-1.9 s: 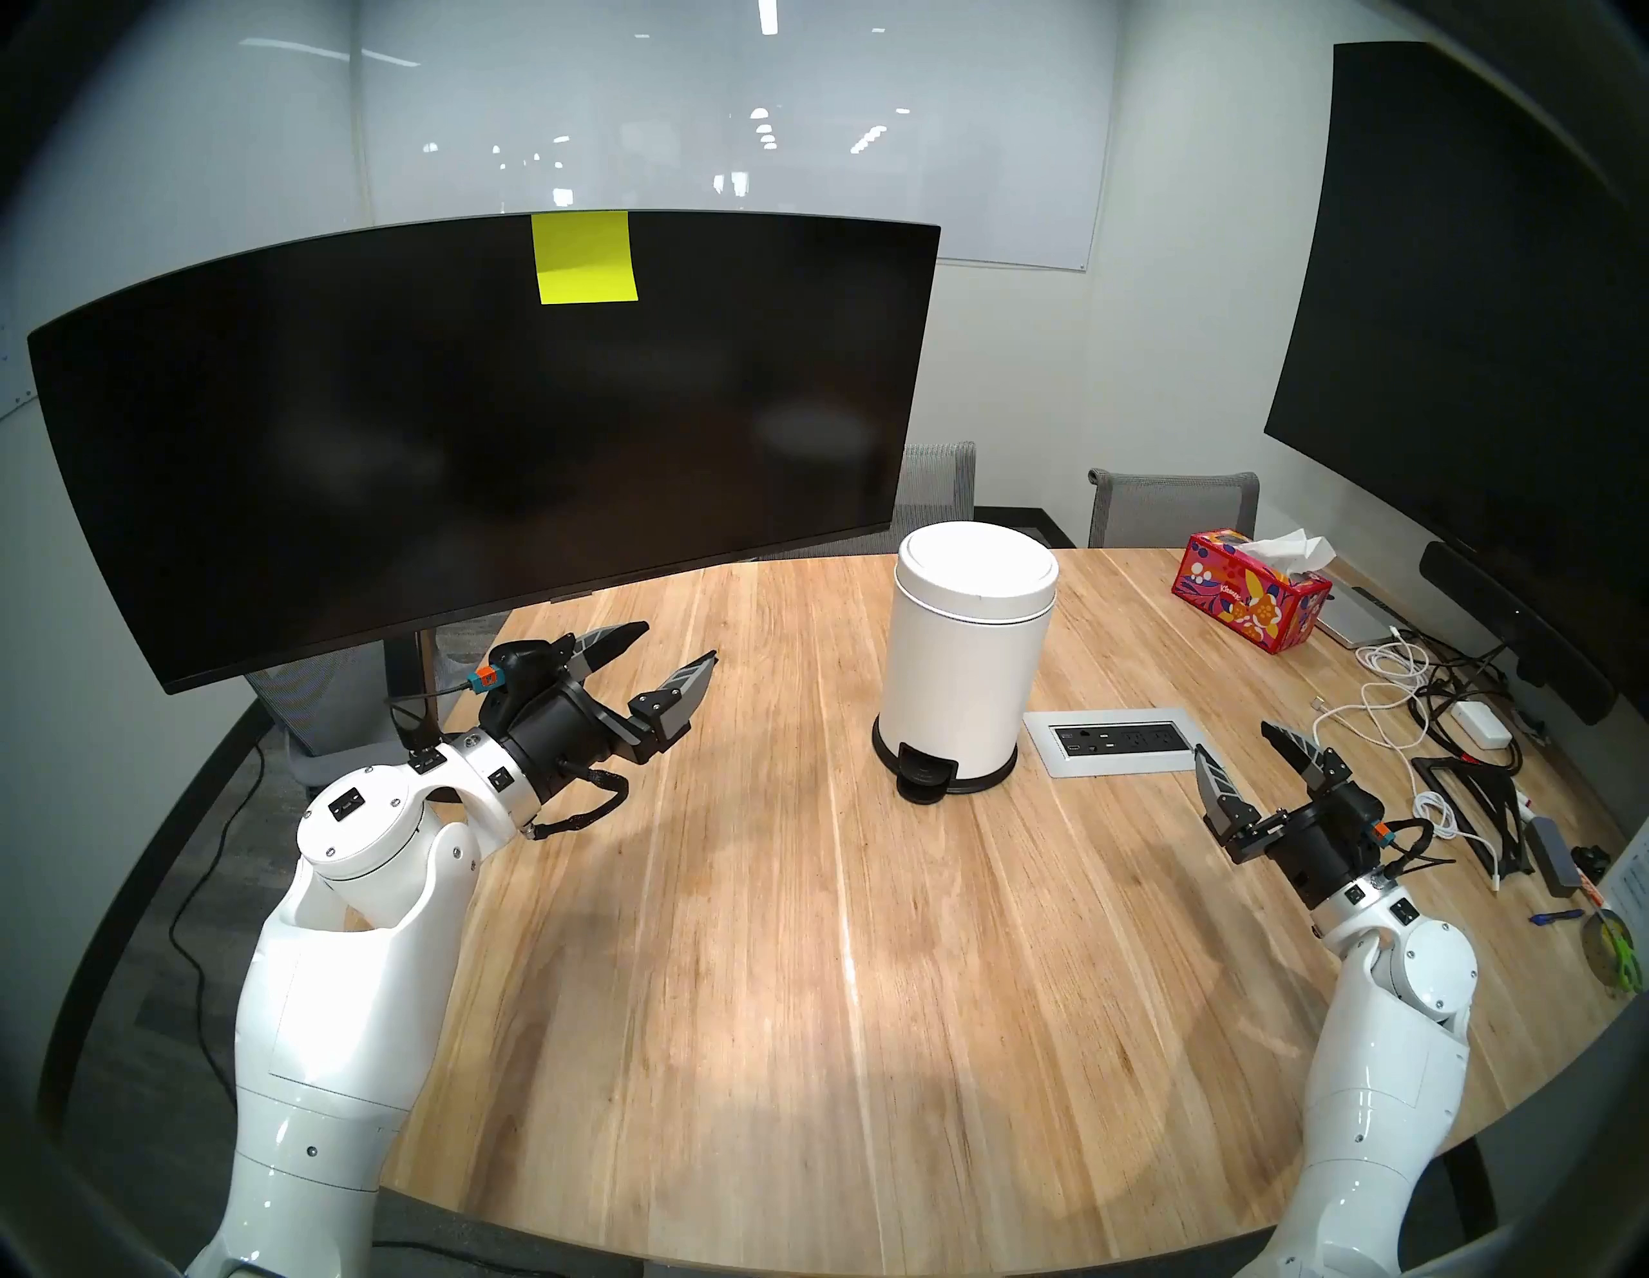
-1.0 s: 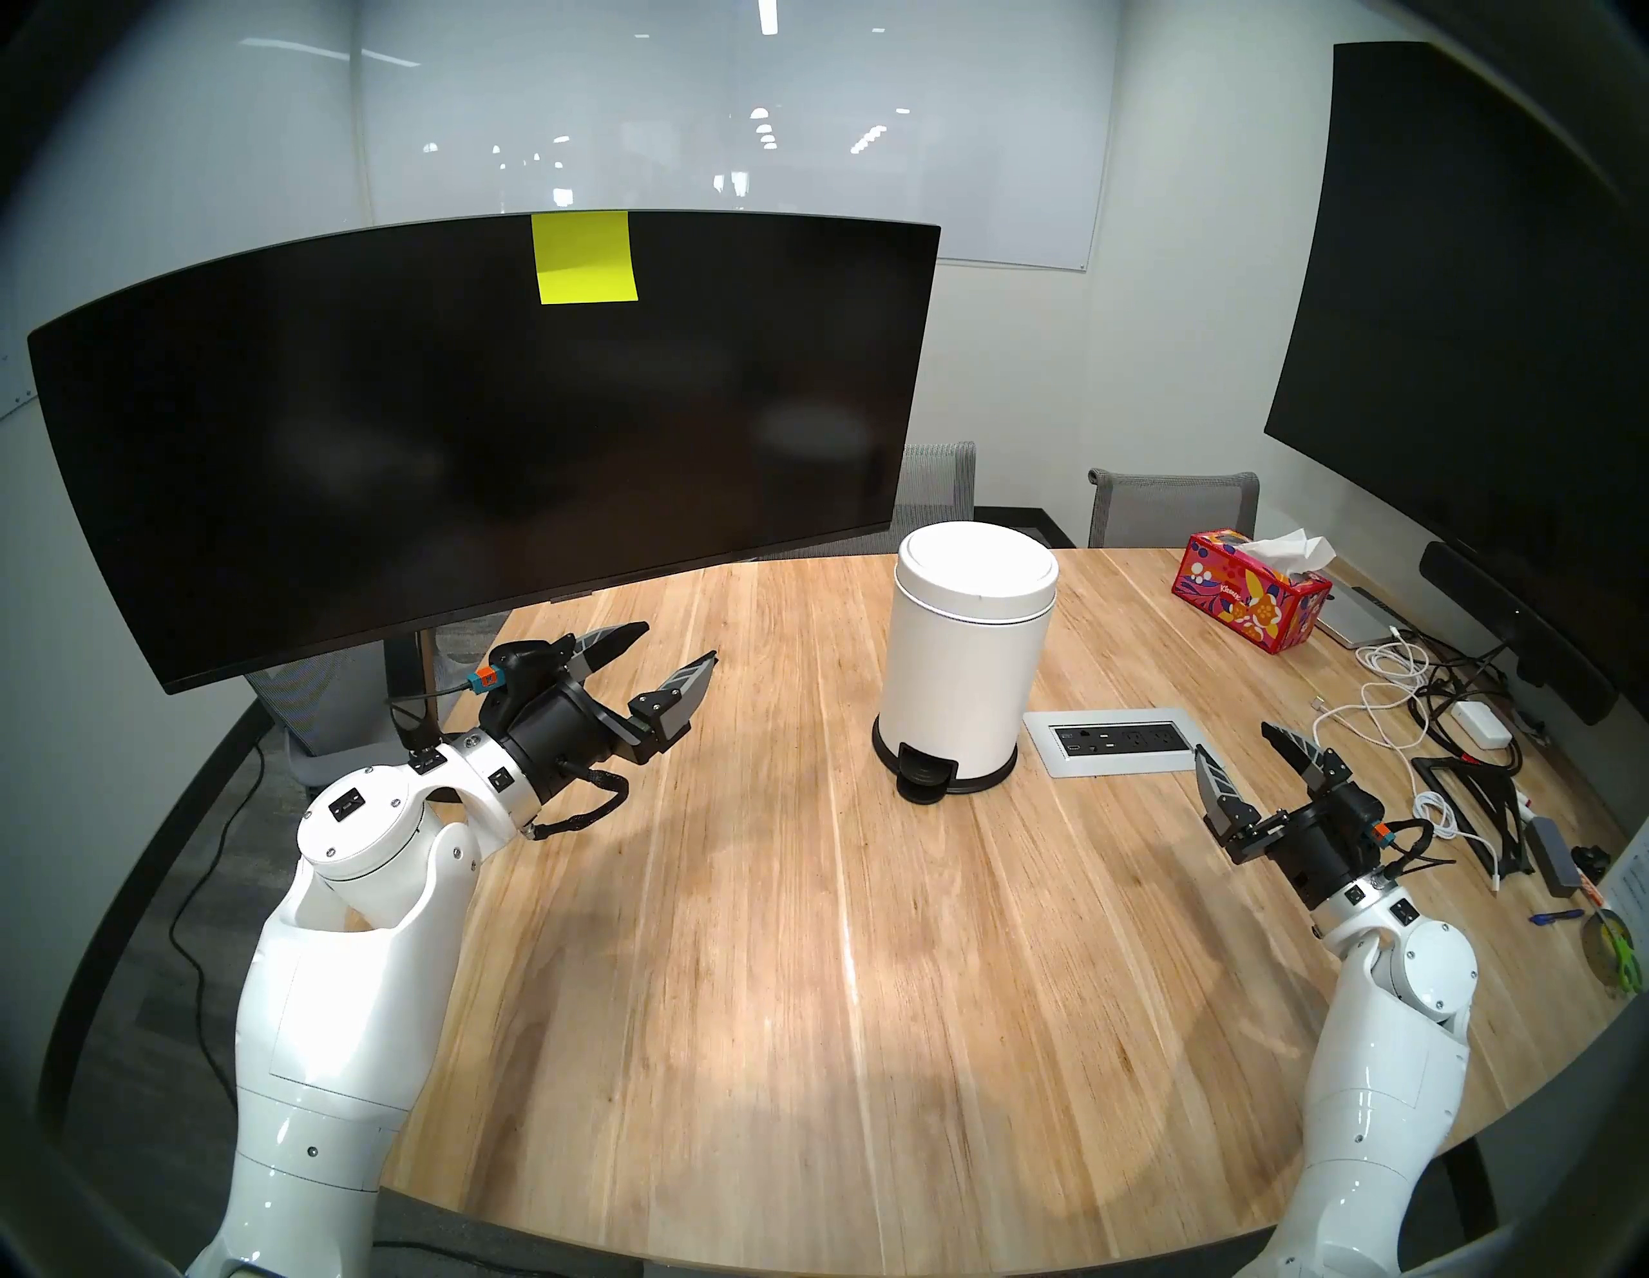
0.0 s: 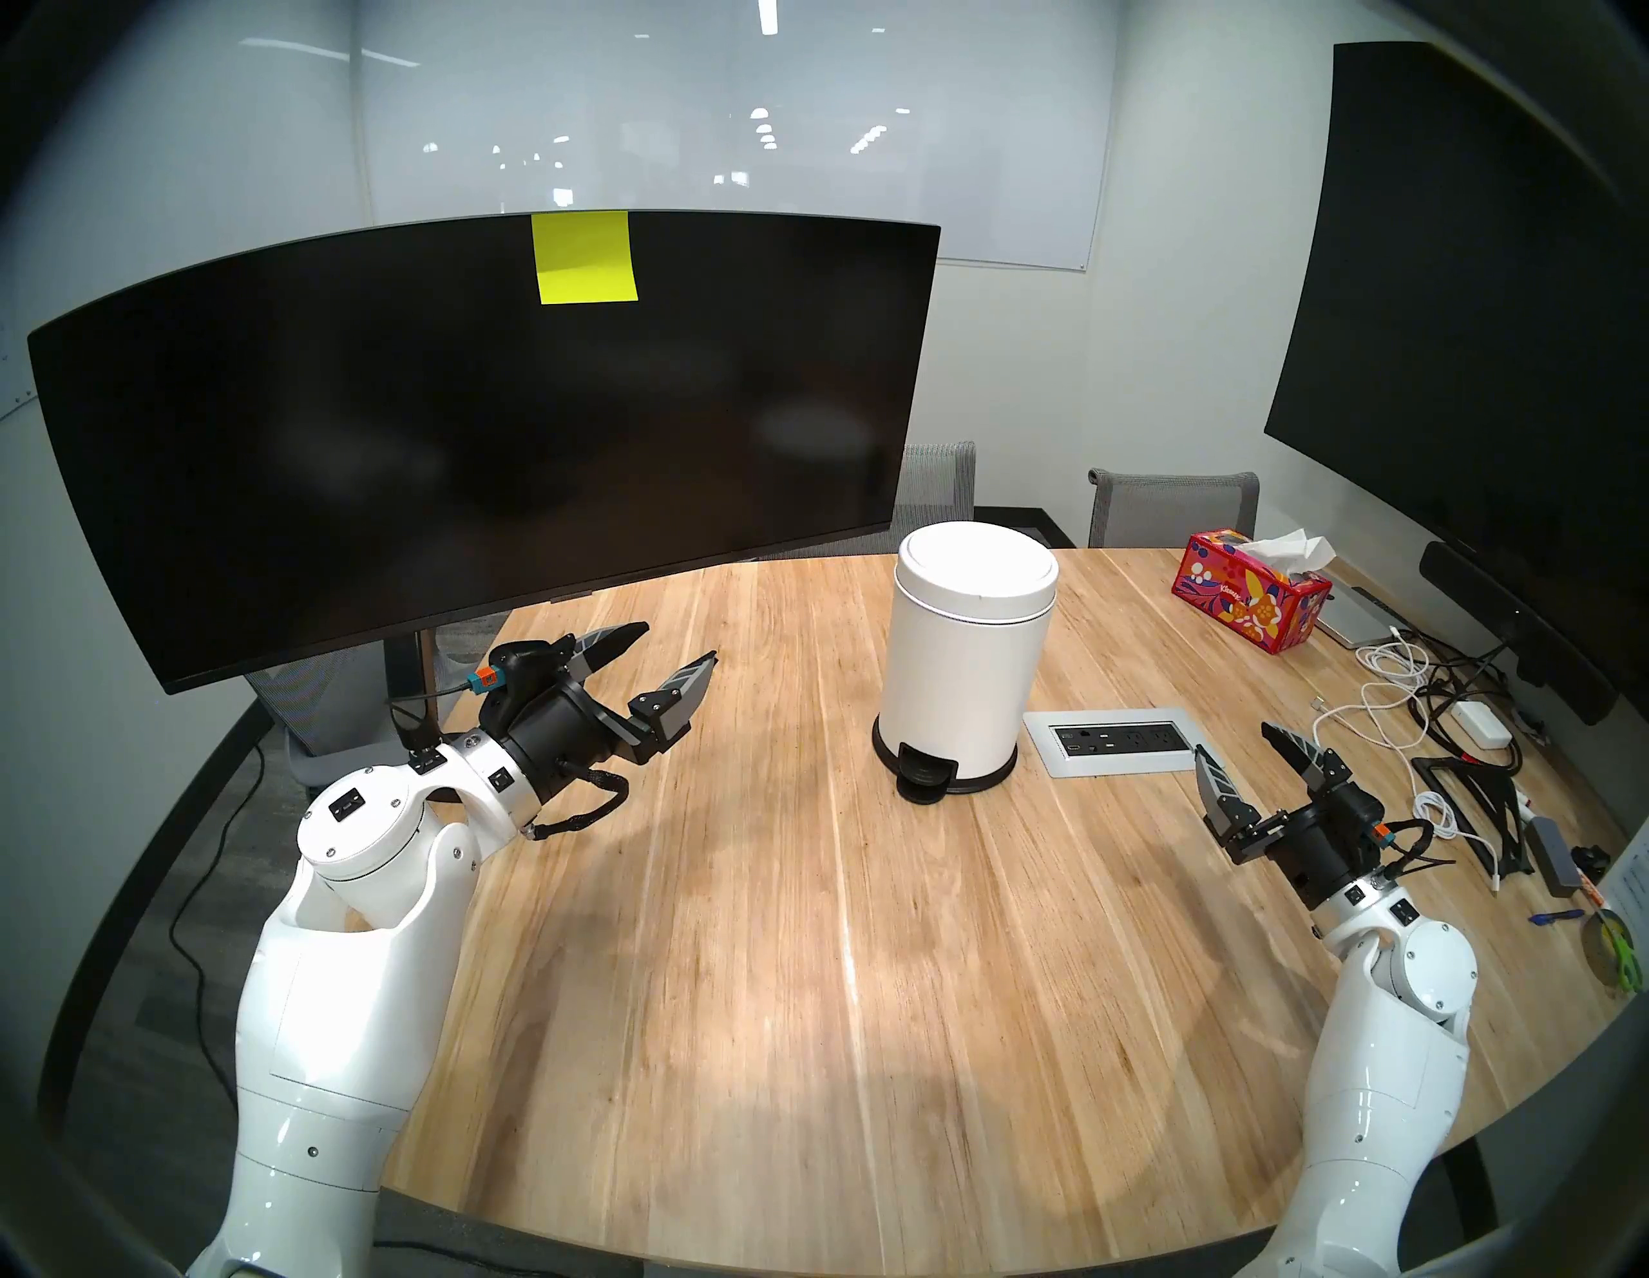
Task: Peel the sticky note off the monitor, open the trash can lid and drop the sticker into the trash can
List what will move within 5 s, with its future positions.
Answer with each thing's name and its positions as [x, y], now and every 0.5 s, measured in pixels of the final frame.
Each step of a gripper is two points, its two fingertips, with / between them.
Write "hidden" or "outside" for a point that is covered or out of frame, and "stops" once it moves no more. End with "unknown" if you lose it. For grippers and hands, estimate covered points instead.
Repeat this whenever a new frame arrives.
robot's left gripper: [649, 622]/[712, 650] [649, 622]/[712, 650] [649, 622]/[712, 650] [649, 622]/[712, 650] [649, 622]/[712, 650] [645, 622]/[708, 650] [618, 611]/[679, 639] [606, 584]/[670, 614] [591, 532]/[657, 559] [565, 493]/[632, 516] [542, 454]/[608, 475]

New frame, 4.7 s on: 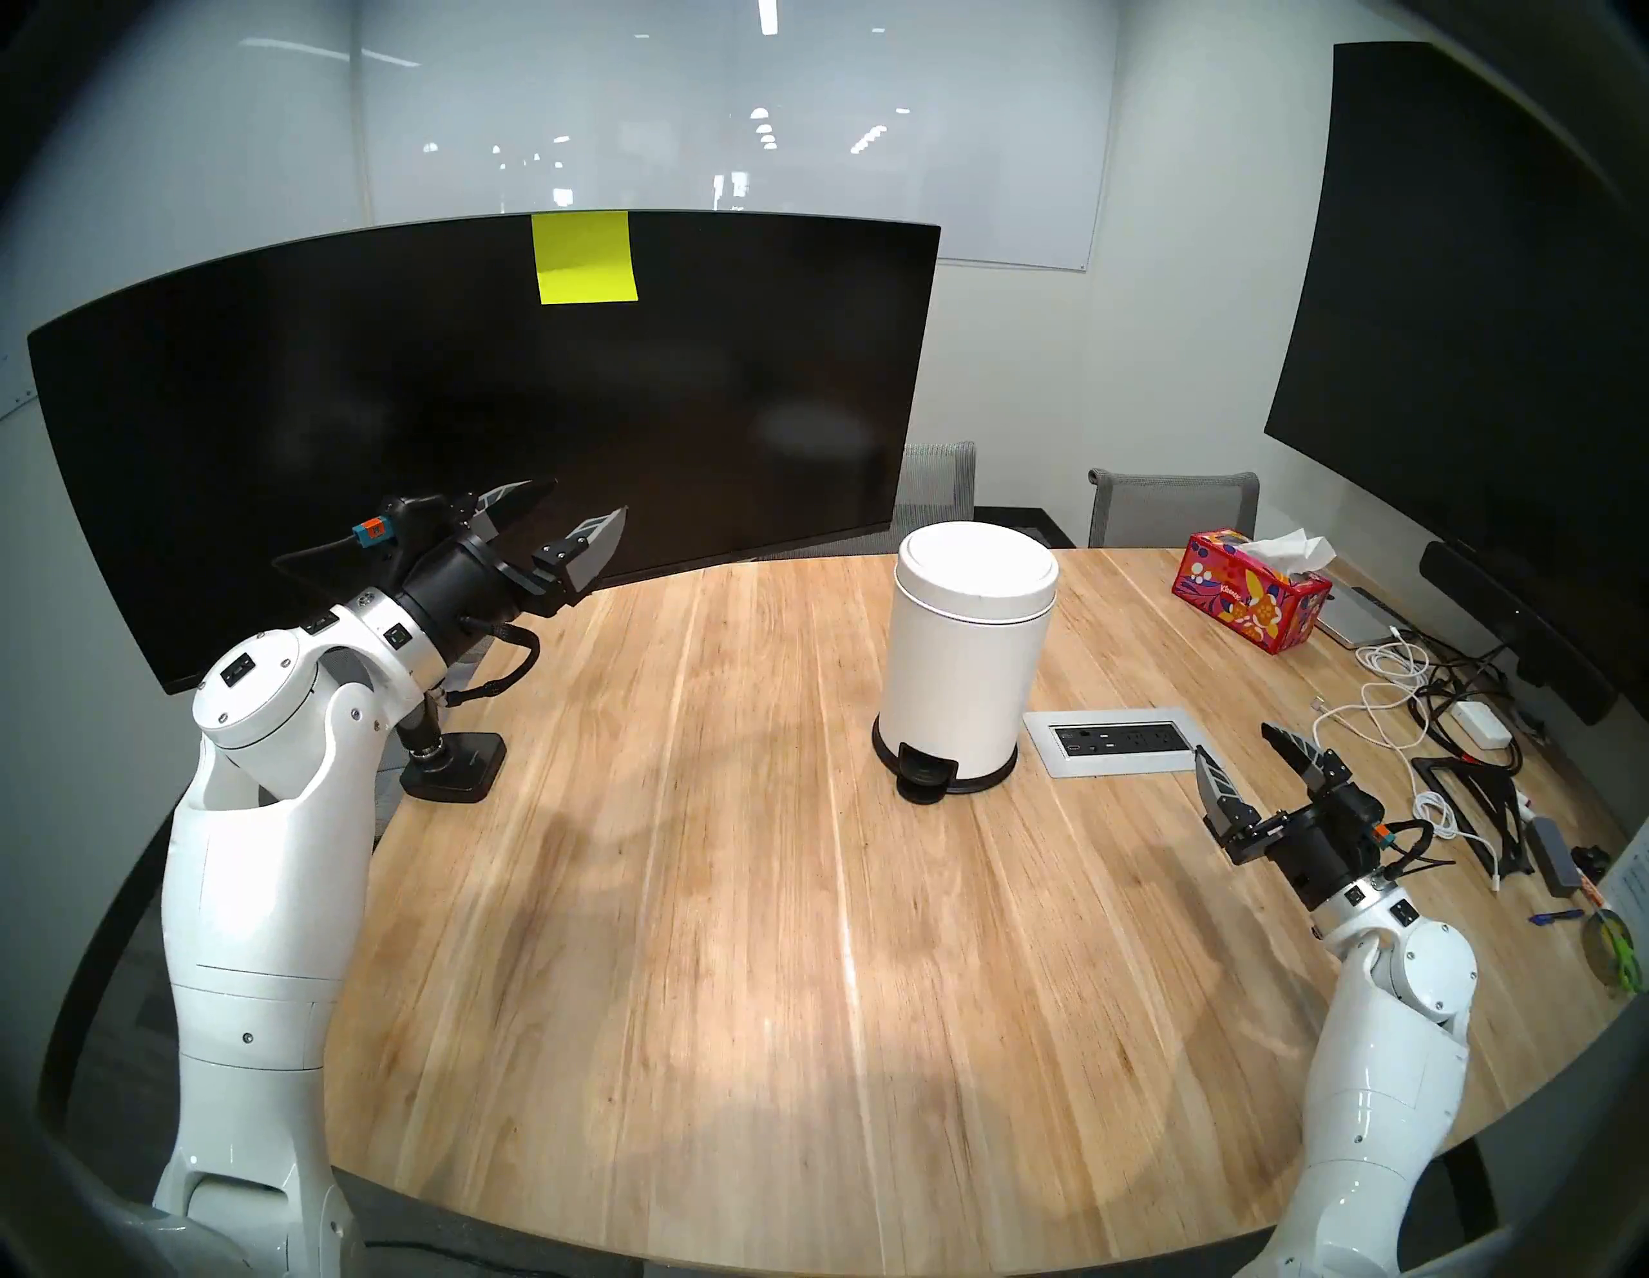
robot's left gripper: [556, 476]/[622, 499] [533, 439]/[598, 460] [513, 394]/[578, 413] [527, 372]/[591, 386] [546, 354]/[610, 359] [531, 357]/[592, 355] [542, 332]/[602, 329] [541, 317]/[601, 314] [538, 305]/[599, 301] [541, 298]/[601, 293] [553, 286]/[613, 281]

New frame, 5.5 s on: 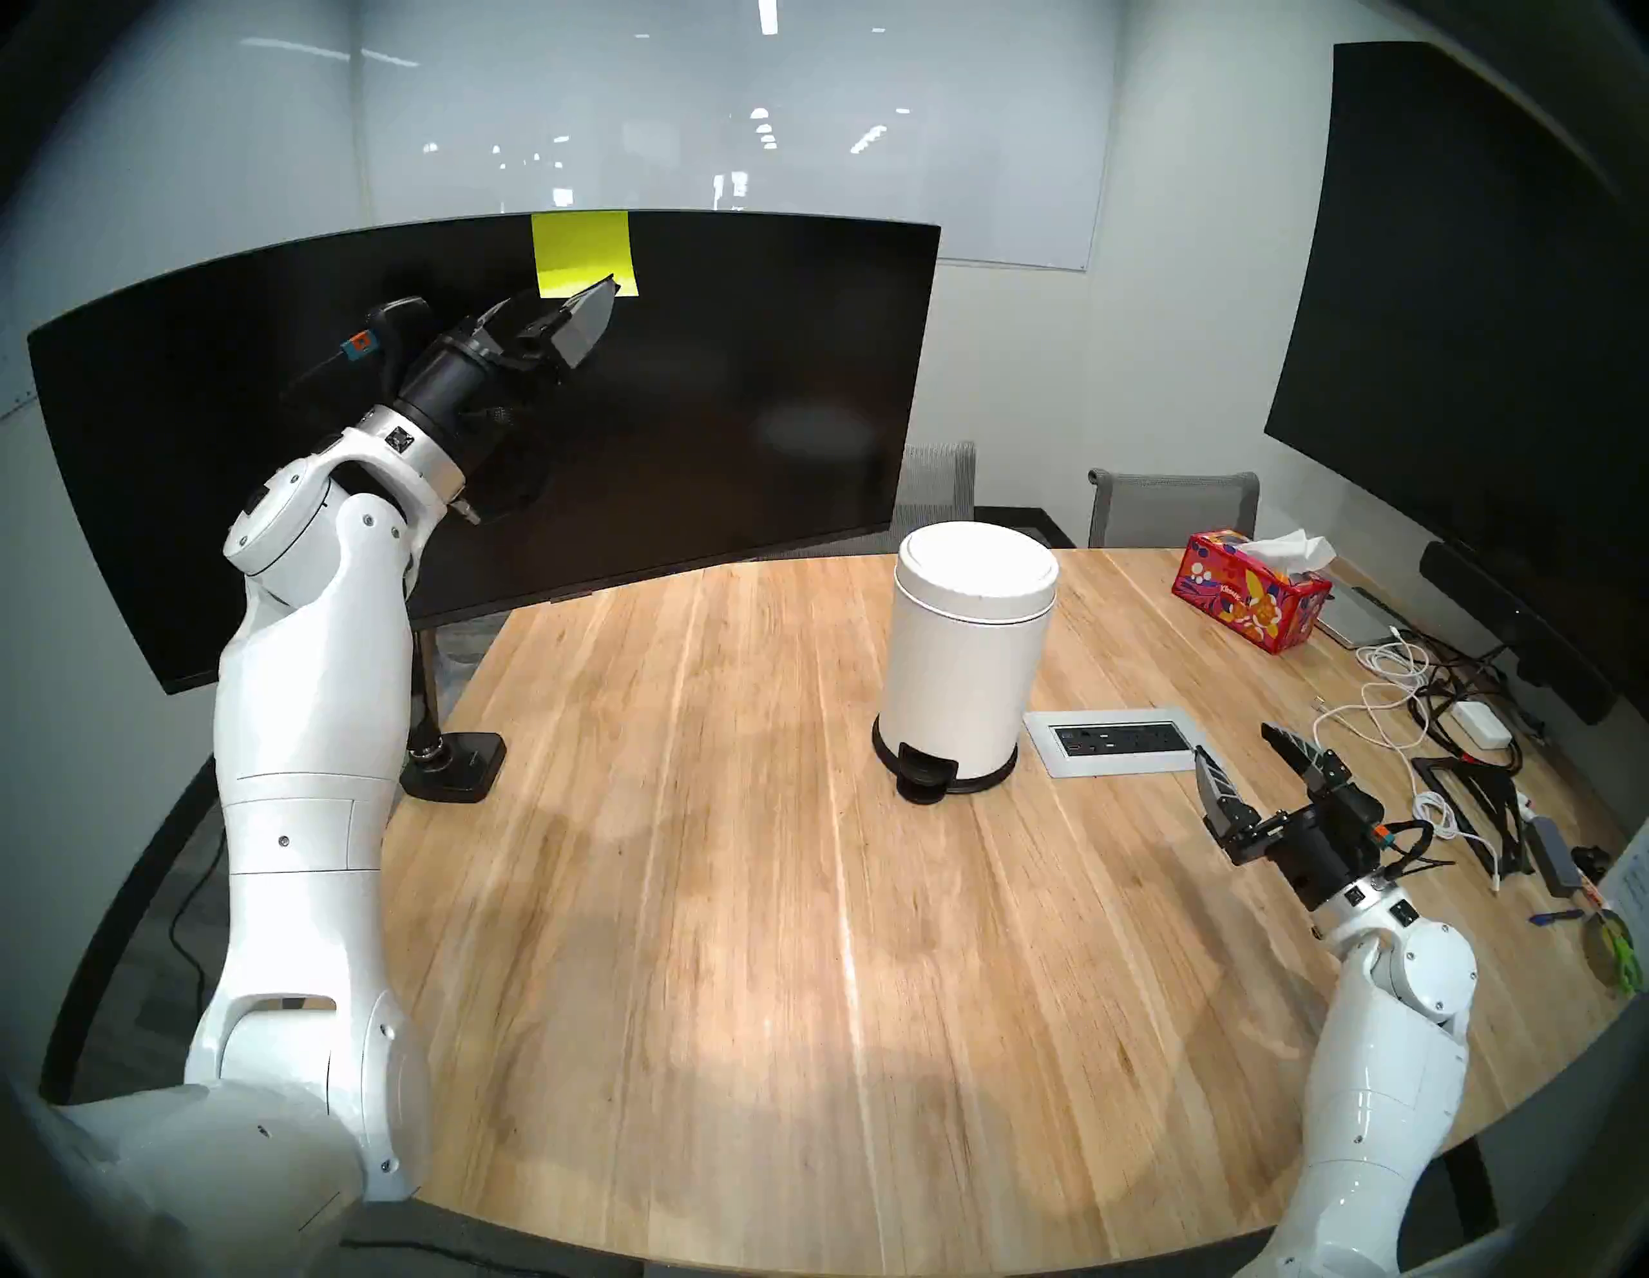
robot's left gripper: [547, 275]/[607, 268] [548, 274]/[608, 267] [566, 279]/[607, 275] [548, 291]/[601, 275] [545, 285]/[592, 262] [547, 280]/[593, 253] [551, 277]/[596, 250] [573, 275]/[593, 263] [577, 270]/[579, 269] stops

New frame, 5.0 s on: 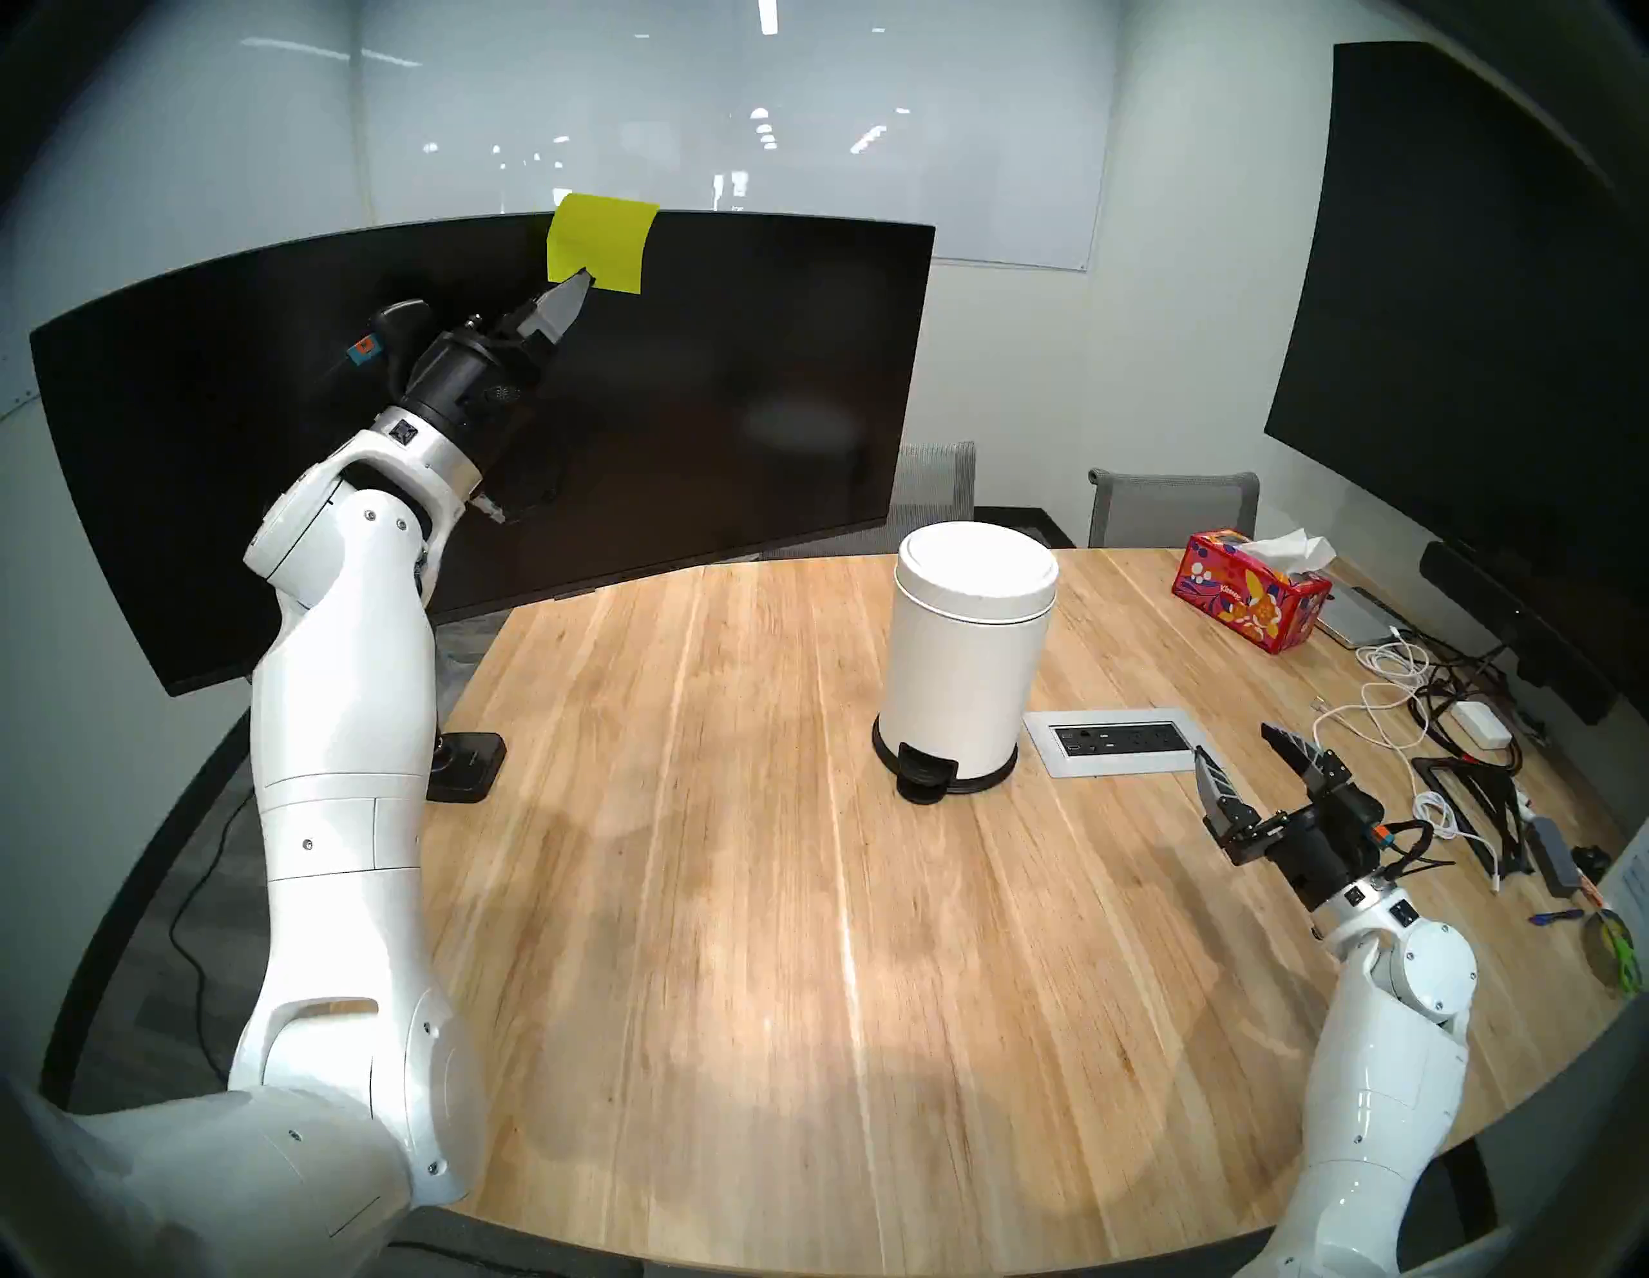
yellow sticky note: [600, 242] [603, 248] [636, 334] [677, 431] [689, 471] [696, 494] stops
robot's left gripper: [581, 264]/[583, 263] [580, 266]/[582, 265] [627, 371]/[629, 371] [662, 469]/[664, 469] [673, 515]/[675, 516] stops

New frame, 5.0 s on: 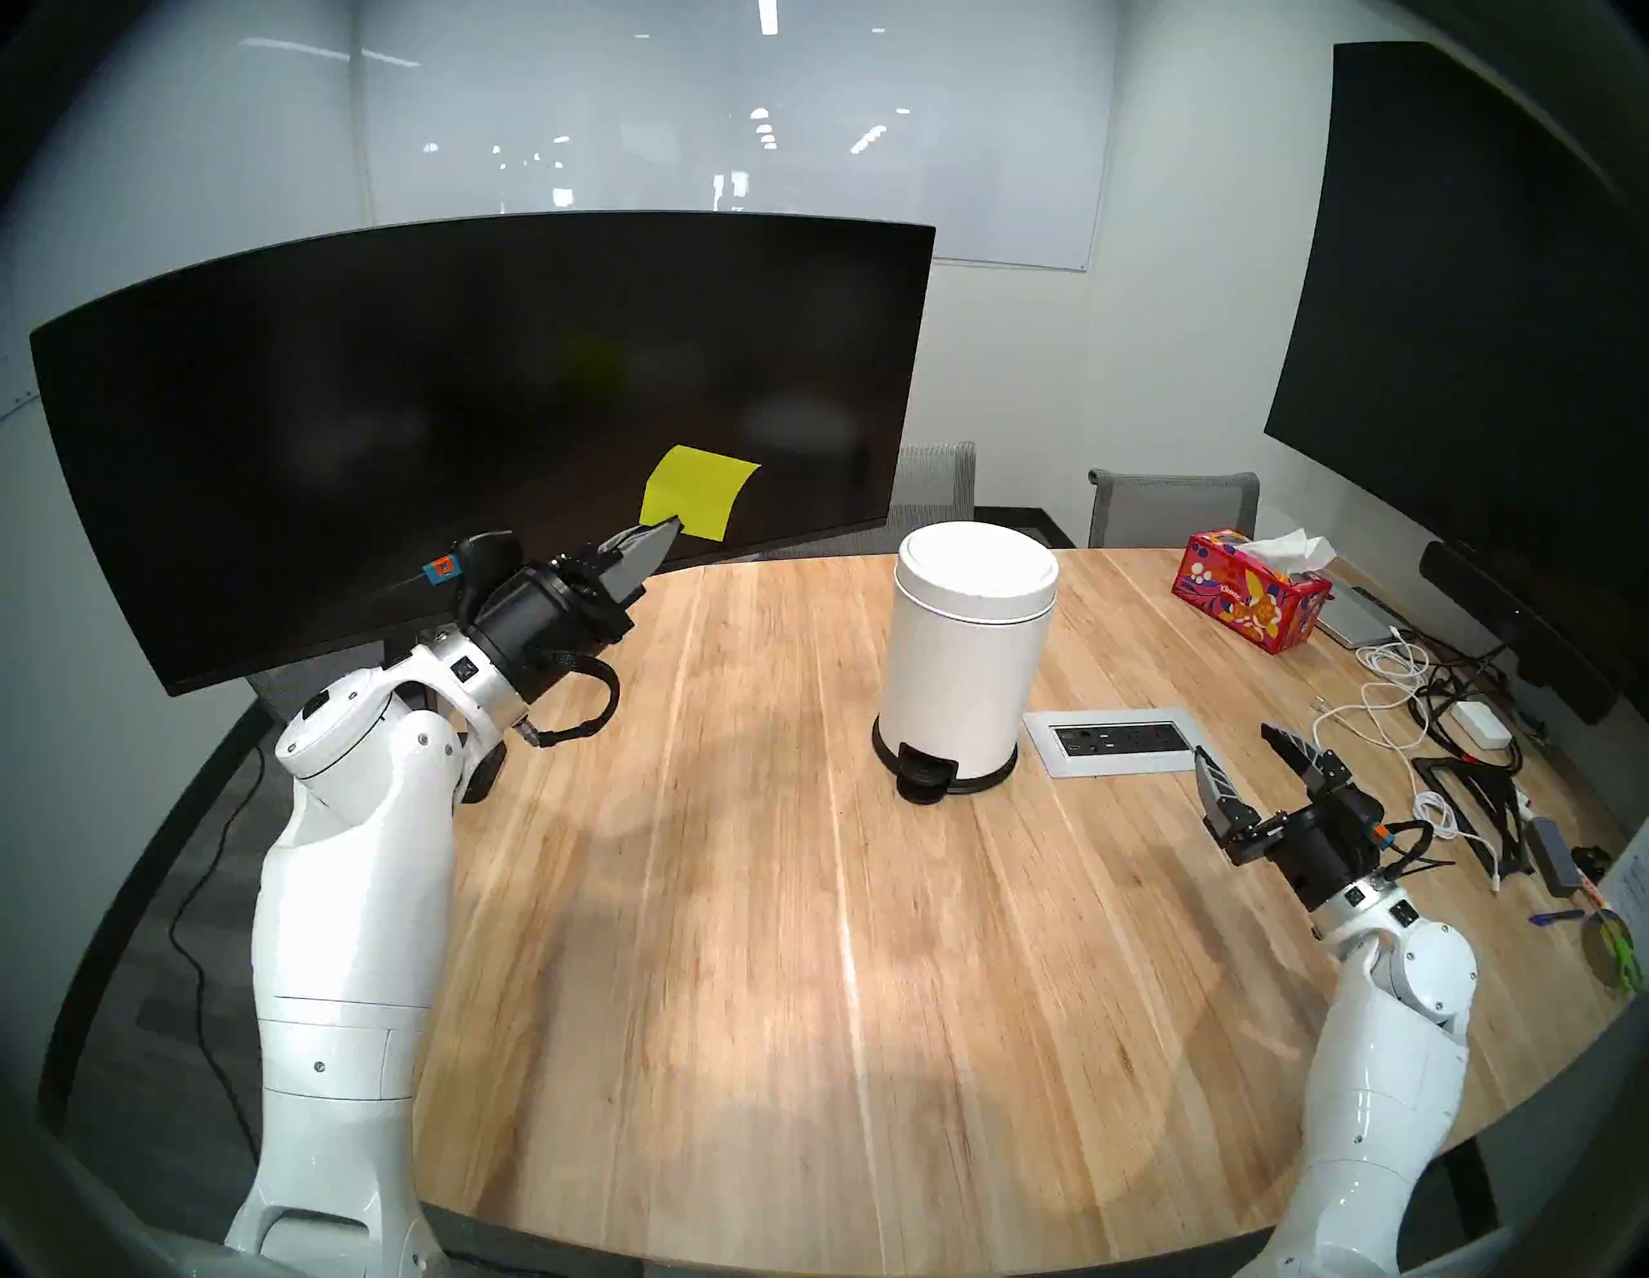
robot's right gripper: [1257, 725]/[1194, 749] [1251, 726]/[1189, 751] [1208, 738]/[1152, 778] [1149, 803]/[1147, 805] [1100, 800]/[1098, 803] [1066, 788]/[1064, 791] [1030, 799]/[1029, 801] [986, 798]/[985, 800] [957, 793]/[955, 795] [940, 784]/[939, 786] [938, 765]/[937, 767]

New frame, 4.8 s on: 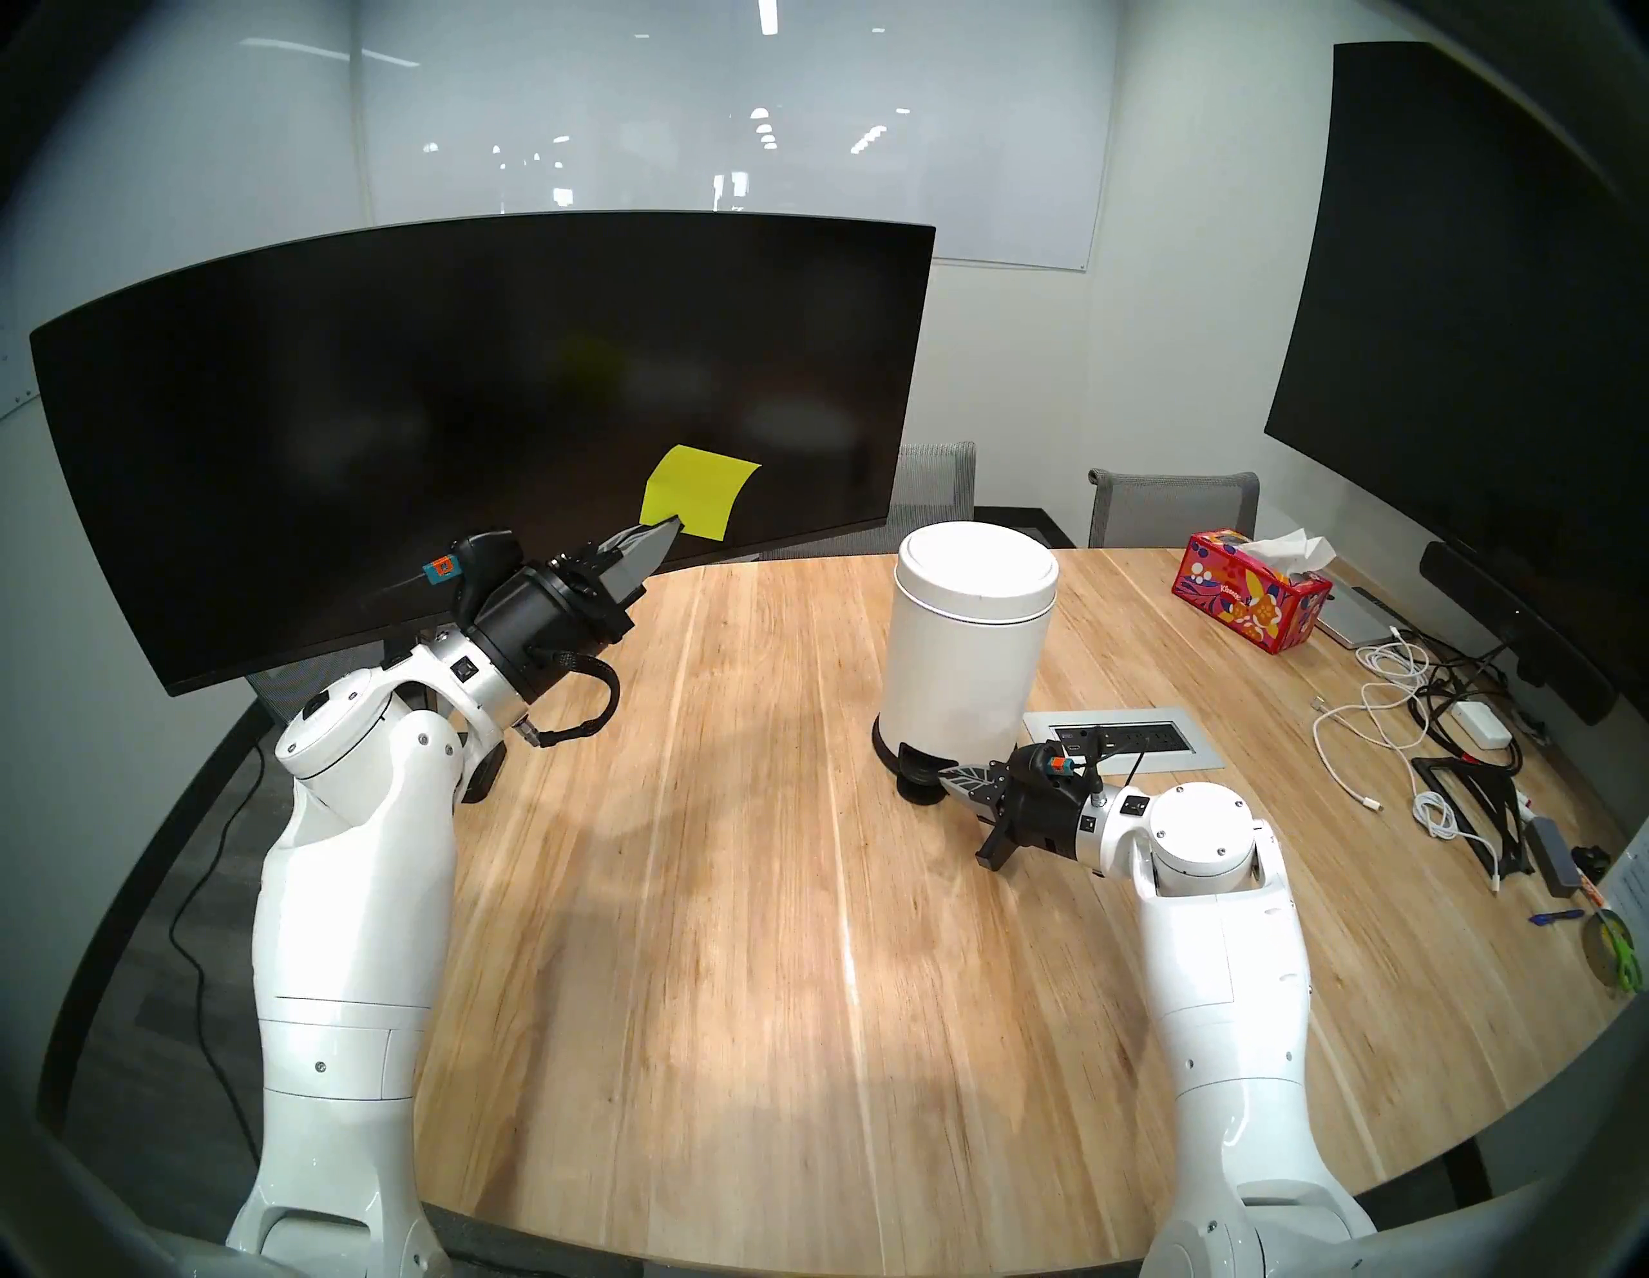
white trash can lid: [977, 567] [977, 567] [977, 567] [977, 567] [977, 567] [977, 567] [989, 525] [1000, 490] [1005, 477] stops

